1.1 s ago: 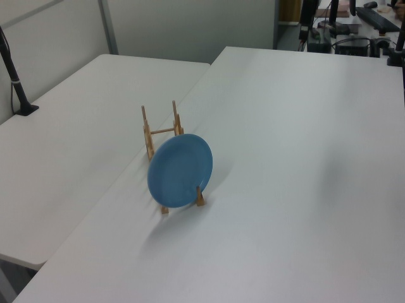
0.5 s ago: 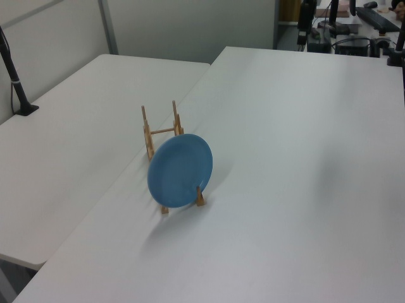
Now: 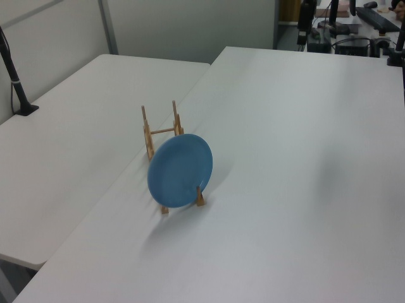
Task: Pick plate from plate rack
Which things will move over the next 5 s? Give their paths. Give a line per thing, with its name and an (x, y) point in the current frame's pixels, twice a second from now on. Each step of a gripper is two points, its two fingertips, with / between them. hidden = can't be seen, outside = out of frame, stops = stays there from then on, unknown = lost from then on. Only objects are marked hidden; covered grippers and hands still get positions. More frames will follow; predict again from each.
blue plate: (180, 170) (180, 170) (180, 170) (180, 170) (180, 170) (180, 170) (178, 169) (172, 165) (169, 152) (190, 111) (249, 81)
gripper: (305, 34)/(301, 44) (302, 34)/(304, 44) (285, 50)/(291, 63) (239, 65)/(236, 83) (215, 103)/(208, 126) (207, 121)/(199, 143) (200, 134)/(194, 146) (196, 138)/(195, 140) (191, 127)/(191, 128) (216, 89)/(215, 91) (263, 55)/(263, 57)

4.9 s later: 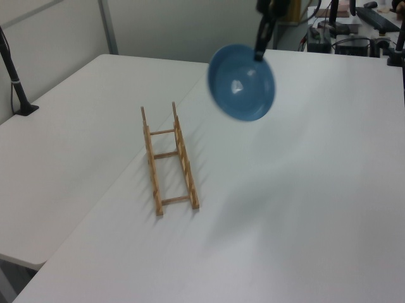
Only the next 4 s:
blue plate: (241, 83) (298, 71) (319, 80) (311, 96) (303, 113) (301, 122) (295, 125) stops
gripper: (257, 60)/(256, 61) (302, 47)/(302, 48) (325, 61)/(325, 61) (318, 79)/(318, 79) (312, 96)/(312, 97) (311, 104)/(311, 105) (311, 93)/(306, 100) (310, 58)/(296, 64) (324, 26)/(307, 31)

